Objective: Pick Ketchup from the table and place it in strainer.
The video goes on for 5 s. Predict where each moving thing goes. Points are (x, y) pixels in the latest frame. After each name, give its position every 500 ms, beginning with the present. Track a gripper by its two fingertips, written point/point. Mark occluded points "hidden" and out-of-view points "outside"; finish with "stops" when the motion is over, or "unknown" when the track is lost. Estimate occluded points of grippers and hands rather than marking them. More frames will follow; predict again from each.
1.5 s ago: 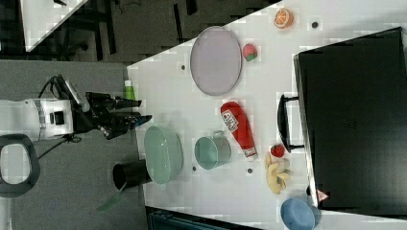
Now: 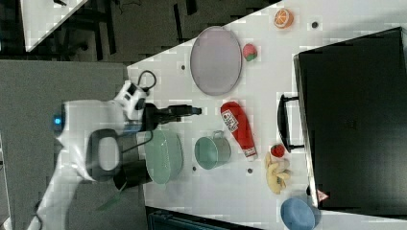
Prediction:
red ketchup bottle: (238, 128) (238, 128) (236, 129) (231, 131) (226, 133) (208, 139) (153, 139) (141, 147) (144, 158) (150, 159) (157, 157)
robot gripper: (195, 109)/(202, 111) (213, 113)/(220, 116) (224, 117)/(232, 120) (226, 122)/(233, 125) (227, 127)/(233, 130) (213, 132)/(220, 136) (157, 134)/(164, 136) (146, 145)/(151, 147) (150, 158)/(153, 160) (134, 153)/(142, 159) (116, 143)/(128, 155)

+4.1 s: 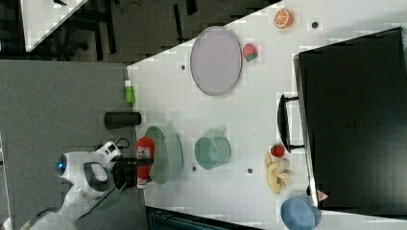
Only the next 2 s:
red ketchup bottle: (144, 160) (151, 159) (158, 157) (164, 156) (164, 156)
robot gripper: (150, 160)/(153, 162) (131, 151)/(139, 158) (113, 142)/(125, 154) (99, 134)/(115, 152) (120, 130)/(132, 161)

